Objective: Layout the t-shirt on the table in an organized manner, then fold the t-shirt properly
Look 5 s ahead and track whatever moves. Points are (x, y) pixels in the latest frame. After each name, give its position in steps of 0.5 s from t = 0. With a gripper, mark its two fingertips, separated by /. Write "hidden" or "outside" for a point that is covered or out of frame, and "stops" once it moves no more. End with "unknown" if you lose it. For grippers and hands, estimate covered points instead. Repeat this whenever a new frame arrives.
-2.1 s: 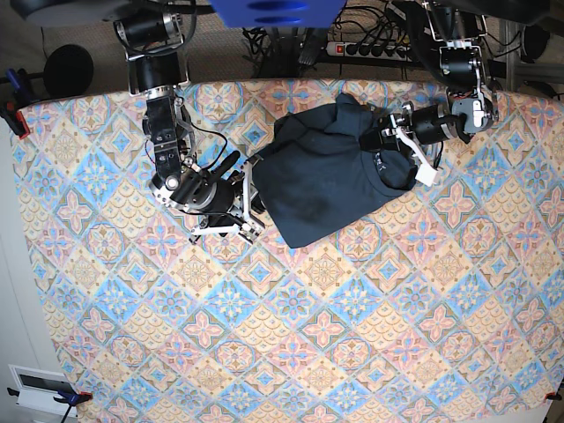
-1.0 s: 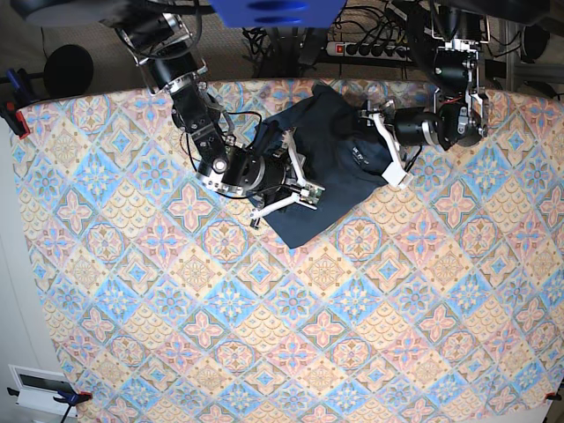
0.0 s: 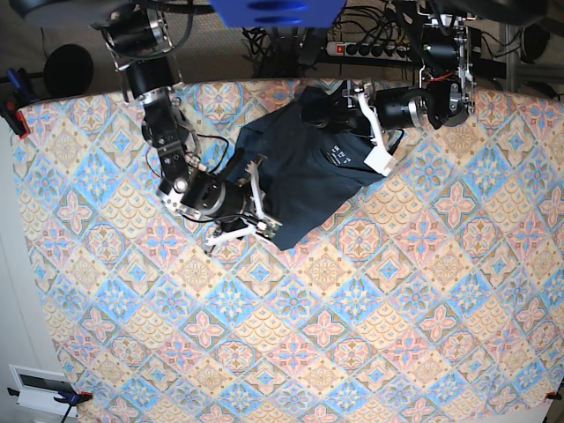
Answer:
dark navy t-shirt: (307, 167) (305, 167) (294, 165) (286, 179) (278, 190) (276, 191) (256, 193) (239, 194) (239, 194) (240, 194) (229, 197)
robot's left gripper: (319, 124)/(305, 114) (291, 110)/(275, 97) (304, 114)/(303, 113) (332, 154)/(331, 153) (315, 217)/(315, 216) (337, 184)/(336, 184) (289, 210)/(289, 210) (284, 236)/(283, 236) (354, 213)/(353, 213) stops
robot's right gripper: (263, 214)/(259, 220) (305, 243)/(302, 250) (278, 219)/(276, 225) (217, 204)/(215, 211) (206, 180)/(204, 187) (196, 182)/(192, 187) (202, 163)/(198, 168) (200, 169)/(197, 172) (273, 202)/(270, 205) (287, 167)/(284, 169) (250, 169)/(248, 171)

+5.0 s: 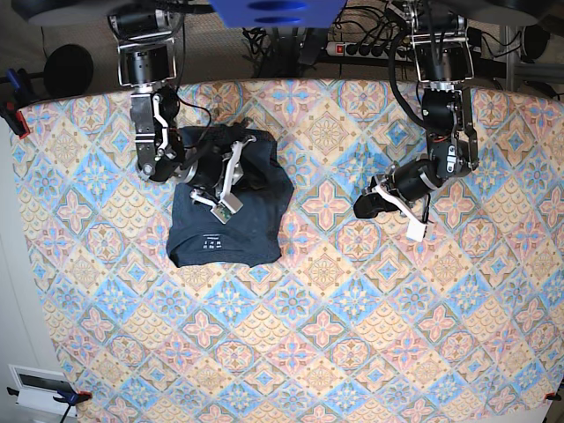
dark navy t-shirt: (229, 197) (185, 220) (164, 234) stops
robot's left gripper: (356, 213)/(356, 213) (356, 213)/(355, 213) (356, 214)/(355, 214) (355, 213)/(355, 213) (352, 217)/(352, 217) (361, 209)/(360, 209) (413, 155)/(412, 154) (454, 77)/(453, 77) (445, 11)/(444, 11) (391, 6)/(390, 6) (359, 18)/(358, 18)
robot's right gripper: (250, 169)/(248, 171) (192, 198)/(190, 200) (180, 205)/(178, 207) (151, 200)/(148, 202) (174, 164)/(171, 166) (189, 176)/(187, 178) (159, 134)/(156, 136) (116, 47)/(113, 48) outside outside (204, 0)/outside

